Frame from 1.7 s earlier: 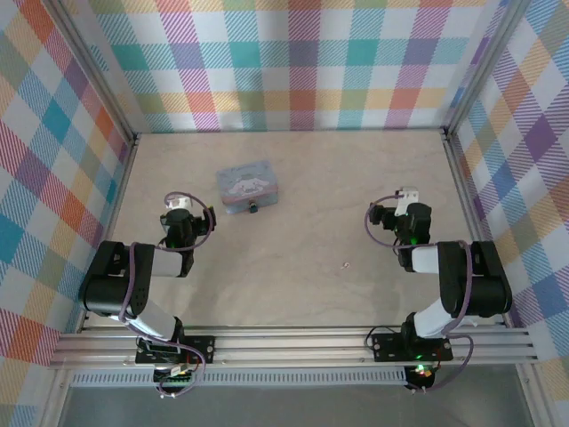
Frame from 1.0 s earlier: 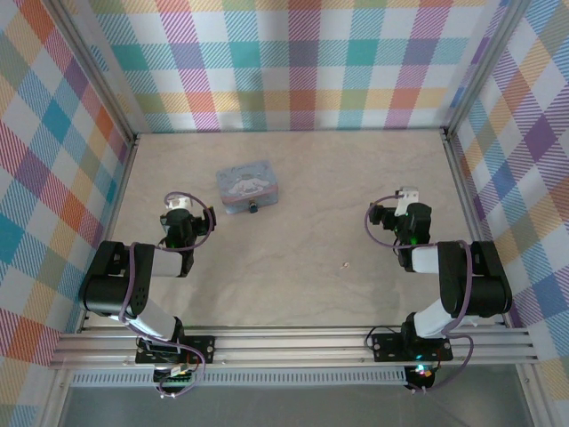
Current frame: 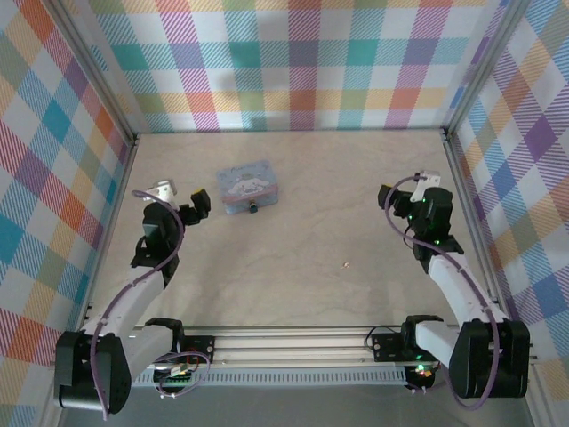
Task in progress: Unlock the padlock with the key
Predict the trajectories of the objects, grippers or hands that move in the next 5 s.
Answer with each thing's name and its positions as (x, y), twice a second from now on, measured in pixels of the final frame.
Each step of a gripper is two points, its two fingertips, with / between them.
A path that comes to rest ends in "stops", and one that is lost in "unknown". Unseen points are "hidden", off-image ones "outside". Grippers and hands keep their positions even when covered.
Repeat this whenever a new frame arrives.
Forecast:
small silver key: (345, 265) hidden hidden hidden hidden hidden hidden hidden hidden (308, 214) hidden
robot's left gripper: (169, 199)/(200, 191) (231, 205)/(255, 201) (256, 213)/(280, 211) (252, 213)/(277, 212) (252, 213)/(277, 212) (251, 214)/(276, 213) (251, 214)/(276, 213) (259, 210)/(280, 201) (279, 218)/(286, 194) (308, 220)/(307, 199) (314, 218)/(312, 202)
robot's right gripper: (387, 186)/(418, 191) (344, 225)/(370, 227) (339, 259)/(357, 258) (341, 265)/(354, 263) (341, 265)/(351, 263) (344, 265)/(349, 265) (346, 264)/(346, 264) (342, 252)/(342, 252) (326, 222)/(326, 222) (311, 212)/(311, 212) (307, 217)/(307, 217)

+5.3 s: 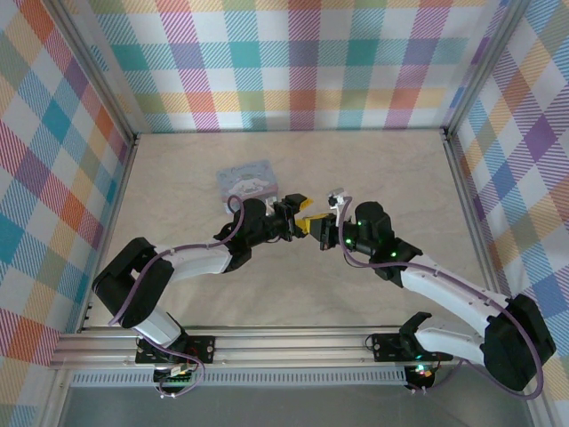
small silver key: hidden hidden hidden (314, 222) (314, 219) (300, 197) (307, 202) (307, 201) (306, 201) (307, 203) (313, 209)
robot's left gripper: (314, 218)/(313, 202) (314, 217)/(313, 205) (314, 214)/(313, 209) (316, 213)/(316, 213) (316, 205)/(316, 204) (305, 176)/(305, 176) (312, 180)/(313, 180) (313, 180)/(313, 180) (313, 180)/(313, 180) (313, 179)/(313, 179) (288, 182)/(306, 182)
robot's right gripper: (306, 221)/(307, 221) (309, 221)/(309, 221) (310, 223)/(311, 223) (316, 224)/(317, 224) (315, 230)/(324, 226) (329, 209)/(334, 206) (316, 205)/(317, 201) (308, 205)/(308, 203) (308, 203)/(308, 203) (308, 202)/(308, 202) (316, 213)/(316, 213)

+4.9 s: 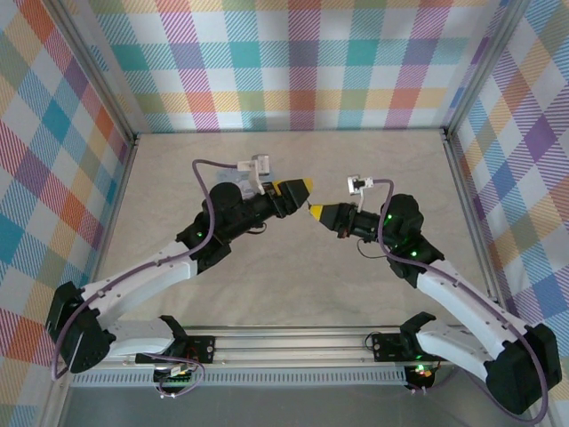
light blue tin box: (247, 187) (247, 187) (247, 187) (247, 187) (247, 187) (250, 185) (255, 186) (266, 201) (284, 221) (307, 218) (313, 215)
small teal padlock: hidden hidden (253, 207) (253, 207) (253, 207) (255, 205) (258, 207) (254, 218) hidden (290, 236) (299, 234)
small silver key: (309, 206) (325, 225) (336, 237) (344, 246) (346, 249) (346, 251) (348, 252) (359, 251) (366, 246) stops
robot's left gripper: (298, 182)/(311, 182) (259, 182)/(287, 178) (241, 190)/(270, 181) (249, 181)/(279, 177) (254, 182)/(283, 180) (264, 173)/(293, 173) (272, 179)/(300, 181) (278, 202)/(308, 207) (291, 224)/(322, 232) (317, 221)/(347, 227) (329, 212)/(359, 219)
robot's right gripper: (312, 209)/(312, 209) (329, 229)/(329, 229) (339, 241)/(339, 241) (347, 250)/(347, 250) (349, 253)/(349, 253) (349, 255)/(349, 255) (351, 255)/(352, 255) (361, 257)/(361, 257) (369, 251)/(369, 252) stops

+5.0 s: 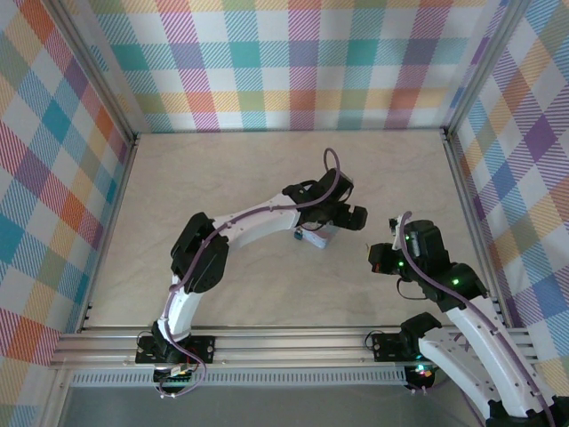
small silver key: (367, 247) (353, 244) (340, 241) (323, 221) (313, 212) (313, 215) (312, 220) stops
robot's left gripper: (329, 211)/(359, 218) (298, 185)/(328, 191) (259, 198)/(288, 200) (261, 211)/(288, 213) (276, 222)/(299, 223) (283, 232)/(305, 234) (287, 232)/(308, 235) (291, 235)/(310, 238) (295, 233)/(311, 237) (298, 234)/(310, 237) (301, 236)/(310, 237)
robot's right gripper: (370, 252)/(370, 252) (361, 250)/(361, 250) (343, 245)/(343, 245) (327, 225)/(327, 225) (316, 214)/(316, 214) (315, 218)/(315, 218) (316, 222)/(316, 222) stops

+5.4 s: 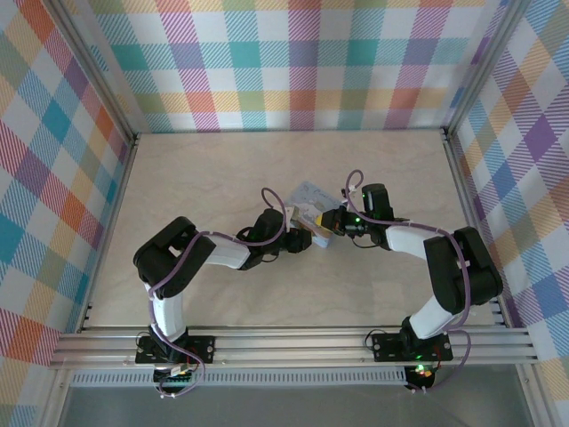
light blue tin box: (314, 214) (316, 214) (318, 214) (320, 213) (325, 212) (328, 214) stops
small silver key: (315, 220) (317, 218) (319, 216) (321, 219) (324, 238) (327, 241) (325, 217) (321, 211) stops
robot's left gripper: (303, 236)/(311, 237) (304, 235)/(312, 235) (306, 236)/(312, 234) (307, 237)/(313, 235) (309, 235)/(314, 232) (304, 240)/(310, 237) (297, 235)/(312, 234) (300, 237)/(316, 239) (301, 237)/(316, 241) (309, 233)/(323, 238) (311, 232)/(322, 235)
robot's right gripper: (317, 222)/(317, 222) (318, 222)/(318, 222) (318, 222)/(318, 222) (324, 216)/(324, 217) (327, 243)/(327, 243) (331, 249)/(331, 249) (328, 219)/(328, 219) (324, 213)/(324, 213) stops

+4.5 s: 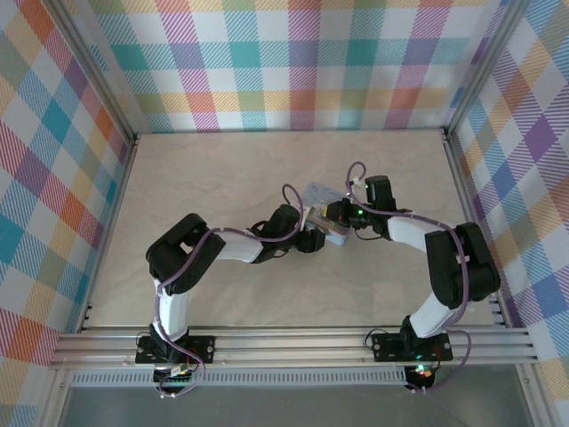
robot's left gripper: (309, 233)/(323, 238) (311, 232)/(322, 235) (317, 237)/(326, 240) (316, 235)/(325, 237) (319, 235)/(326, 236) (320, 235)/(326, 235) (319, 235)/(325, 235) (318, 234)/(326, 233) (319, 232)/(327, 231) (321, 228)/(329, 227) (317, 228)/(325, 226)

